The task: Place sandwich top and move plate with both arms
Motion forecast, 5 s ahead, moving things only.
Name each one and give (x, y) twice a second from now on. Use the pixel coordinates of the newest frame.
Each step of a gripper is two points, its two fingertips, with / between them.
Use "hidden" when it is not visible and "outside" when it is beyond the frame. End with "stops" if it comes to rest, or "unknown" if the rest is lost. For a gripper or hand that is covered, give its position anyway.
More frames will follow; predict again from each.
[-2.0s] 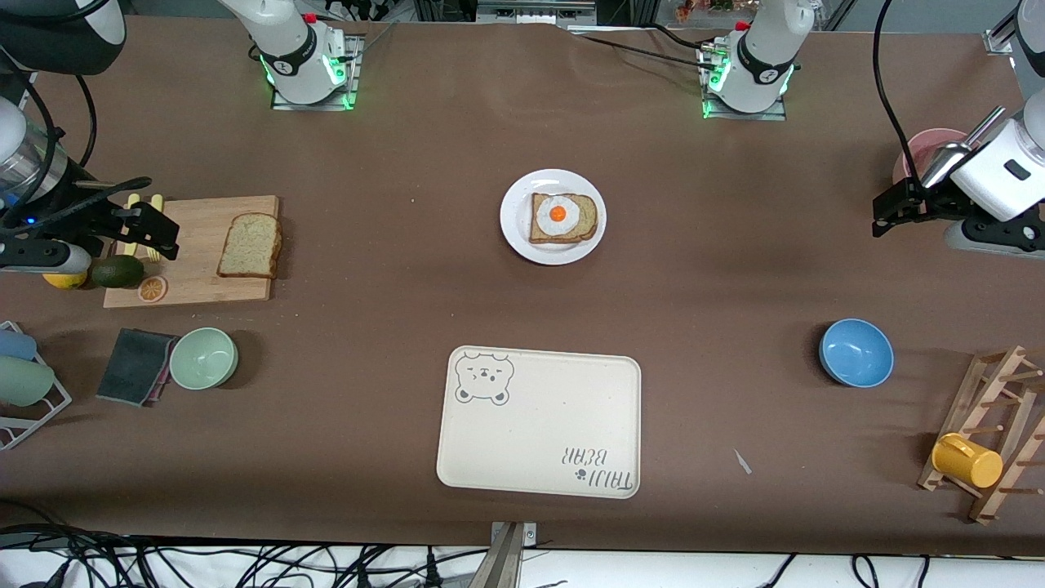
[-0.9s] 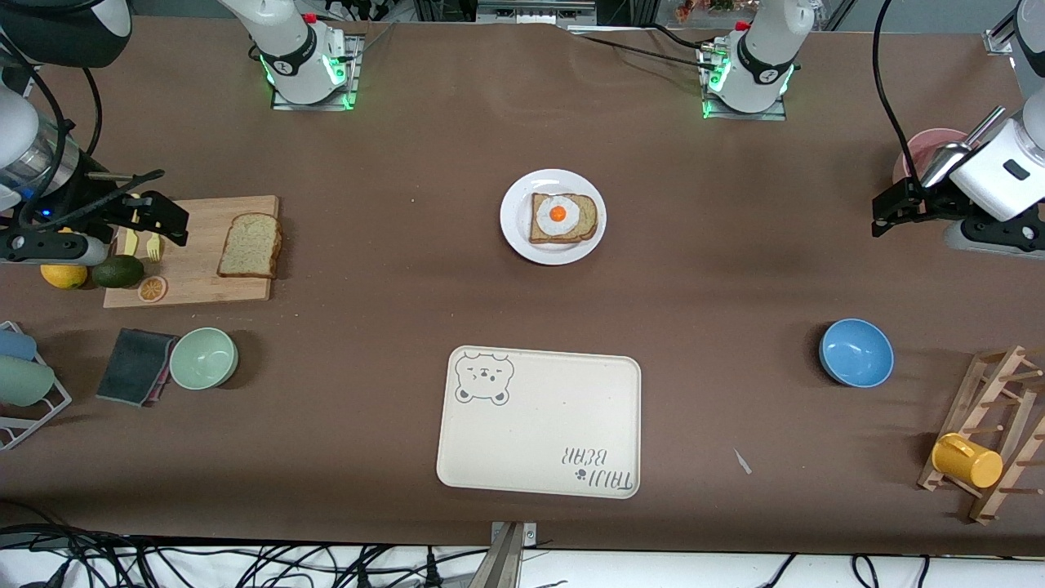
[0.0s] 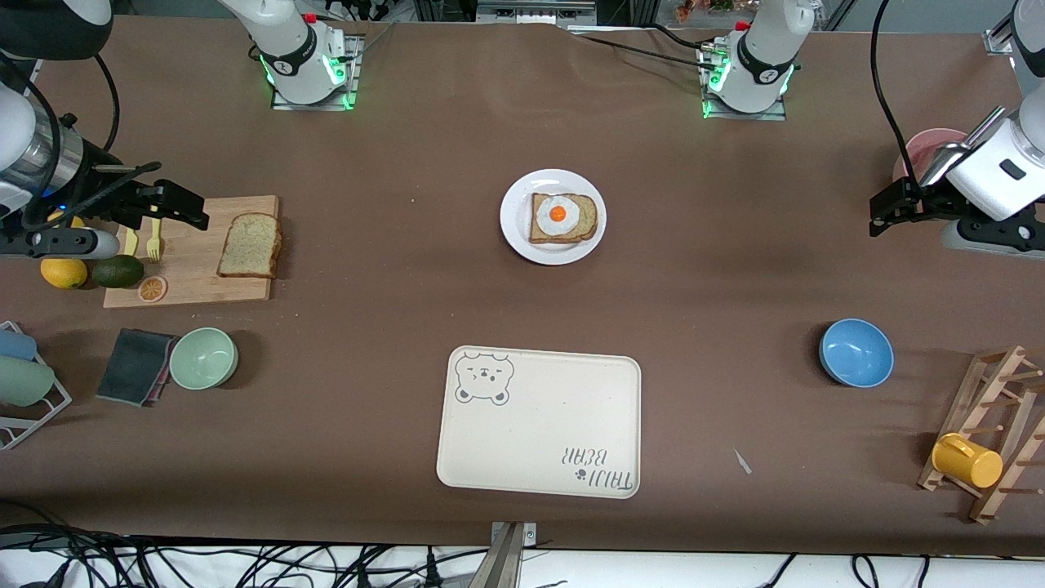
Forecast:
robot's right gripper: (142, 222)/(203, 223) (133, 216)/(196, 213) (139, 214)/(201, 210) (163, 235)/(222, 231) (198, 253)/(253, 250) (233, 265)/(282, 263) (240, 259)/(288, 262) (254, 260)/(299, 265) (258, 254)/(300, 259) (263, 251)/(297, 254) (259, 251)/(289, 254)

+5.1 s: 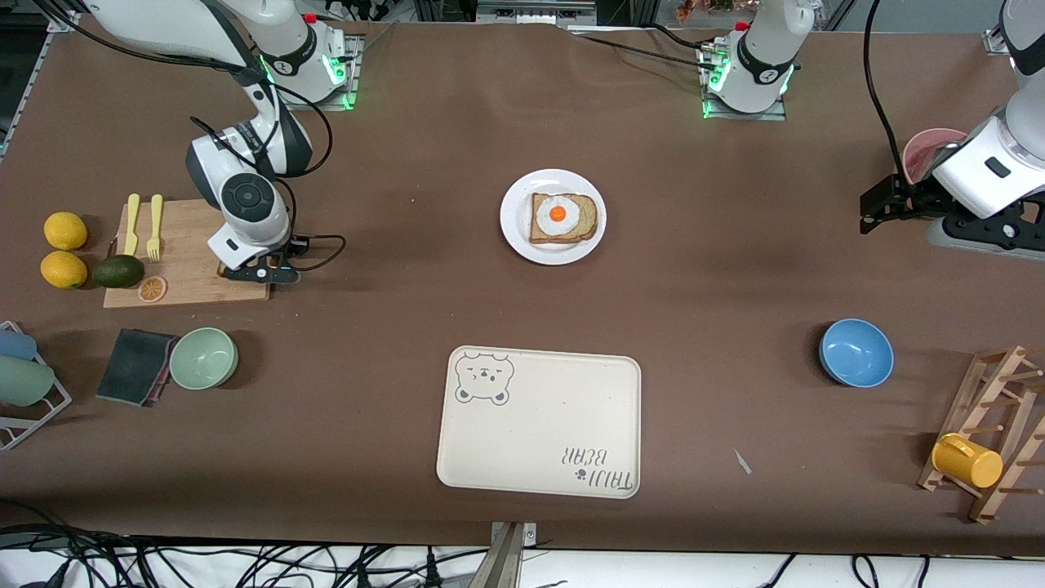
plain bread slice: (250, 245) (250, 245) (250, 245) (249, 246) (246, 249) (244, 252) (245, 258) (299, 259) (383, 243) (470, 215) (531, 193)
robot's right gripper: (261, 251)/(286, 253) (268, 252)/(274, 253) (270, 252)/(275, 253) (259, 250)/(284, 252) (262, 251)/(269, 251) (261, 251)/(267, 252) (261, 257)/(266, 257) (308, 259)/(313, 259) (395, 245)/(400, 245) (491, 206)/(496, 207) (551, 186)/(556, 187)

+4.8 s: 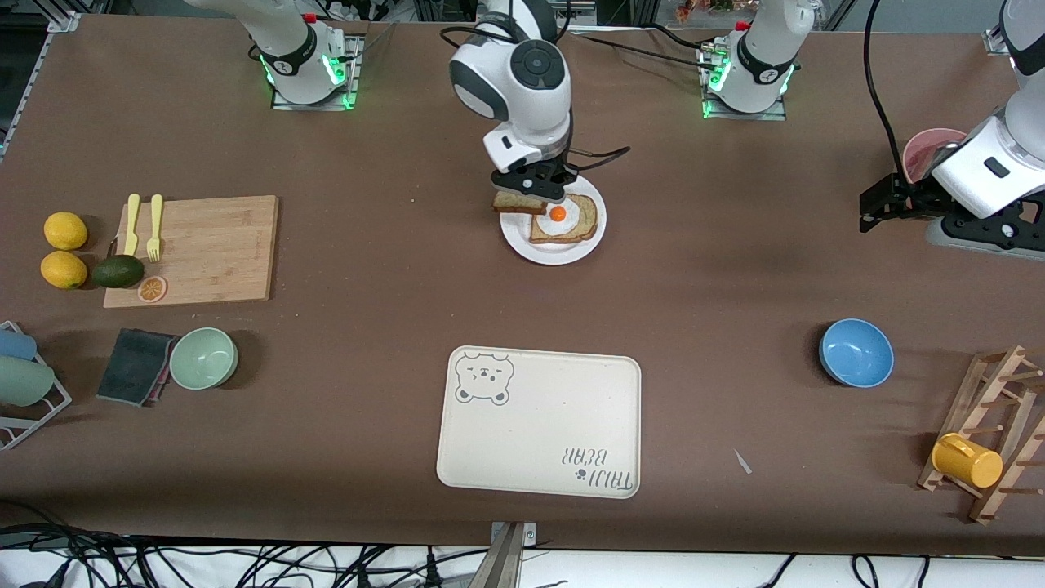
plain bread slice: (524, 191) (544, 197) (549, 203) (552, 207) (552, 204) (552, 203) (552, 203) (552, 203) (552, 203) (552, 203) (537, 204)
robot's left gripper: (864, 226)/(931, 237) (864, 226)/(931, 237) (858, 222)/(924, 233) (841, 220)/(905, 233) (749, 199)/(794, 217) (668, 211)/(699, 237) (627, 234)/(652, 260) (598, 241)/(617, 267) (574, 245)/(586, 264) (573, 248)/(577, 256) (567, 247)/(568, 249)
robot's right gripper: (541, 187)/(546, 188) (563, 193)/(568, 194) (562, 202)/(572, 206) (518, 217)/(560, 230) (367, 214)/(423, 218) (209, 197)/(272, 192) (113, 184)/(178, 176) (119, 179)/(184, 171) (116, 185)/(182, 176) stops

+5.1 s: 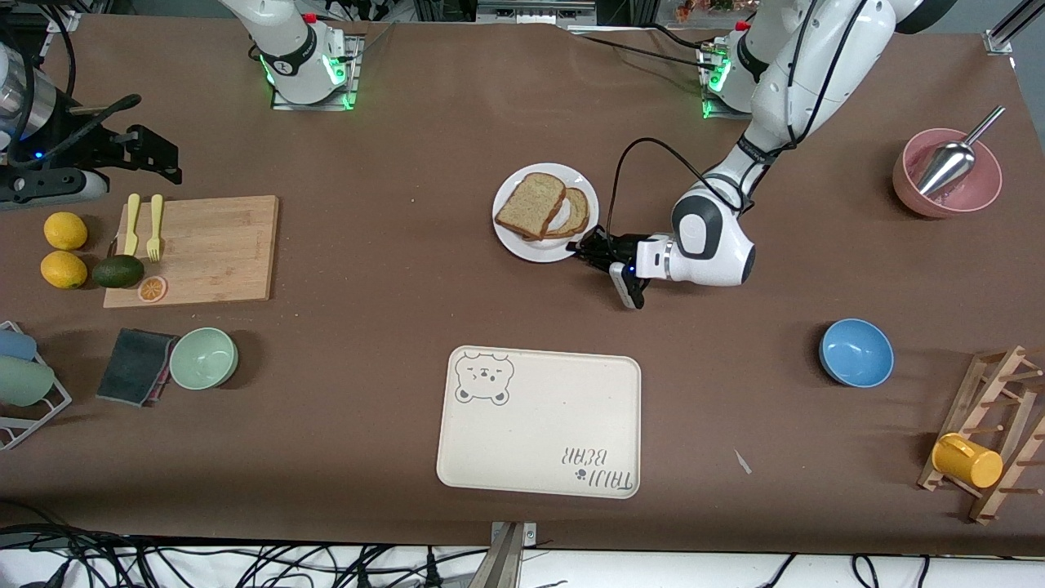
plain bread slice: (531, 204) (528, 214) (527, 265) (541, 336) (545, 392) (531, 396) stops
white round plate: (545, 212) (545, 222) (543, 271) (556, 339) (560, 392) (544, 397) stops
bread slice with fried egg: (555, 214) (555, 222) (557, 268) (572, 333) (574, 384) (558, 388) stops
robot's left gripper: (567, 247)/(567, 248) (569, 251)/(570, 252) (572, 303)/(572, 304) (605, 373)/(605, 374) (607, 419)/(607, 420) (585, 417)/(586, 417) (585, 418)/(591, 420) (596, 418)/(617, 431) (652, 384)/(685, 403) (750, 307)/(804, 324) (805, 254)/(870, 265)

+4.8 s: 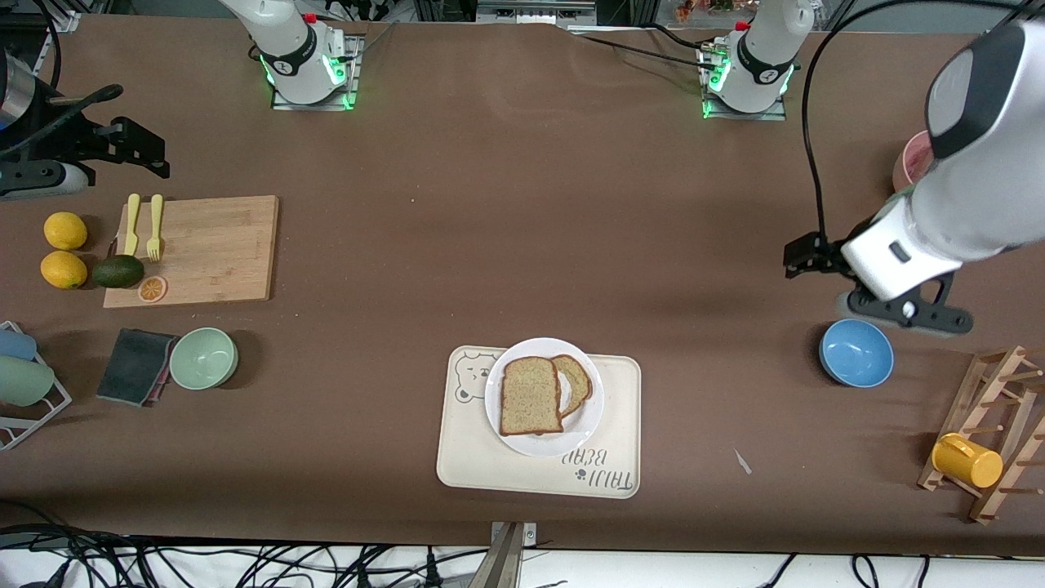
robot's left gripper: (791, 269)/(855, 282) (847, 228)/(912, 233) (846, 215)/(910, 220) stops
robot's right gripper: (97, 179)/(164, 172) (98, 181)/(164, 175) (94, 187)/(160, 181) (94, 189)/(161, 184) (95, 195)/(162, 190) stops

